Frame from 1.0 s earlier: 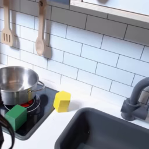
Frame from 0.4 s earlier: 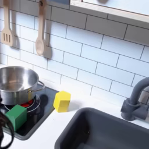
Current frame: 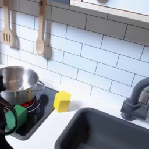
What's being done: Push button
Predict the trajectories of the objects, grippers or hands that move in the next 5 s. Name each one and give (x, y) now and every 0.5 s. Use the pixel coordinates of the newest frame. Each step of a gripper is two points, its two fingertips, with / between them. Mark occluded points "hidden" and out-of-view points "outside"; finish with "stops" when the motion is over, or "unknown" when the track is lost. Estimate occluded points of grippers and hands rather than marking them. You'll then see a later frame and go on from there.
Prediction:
black robot gripper: outside outside outside (14, 113)/(17, 112) (14, 91)/(17, 90) (15, 70)/(18, 68) (15, 48)/(18, 47) (18, 33)/(21, 32) (14, 19)/(17, 18) (9, 6)/(12, 5) outside

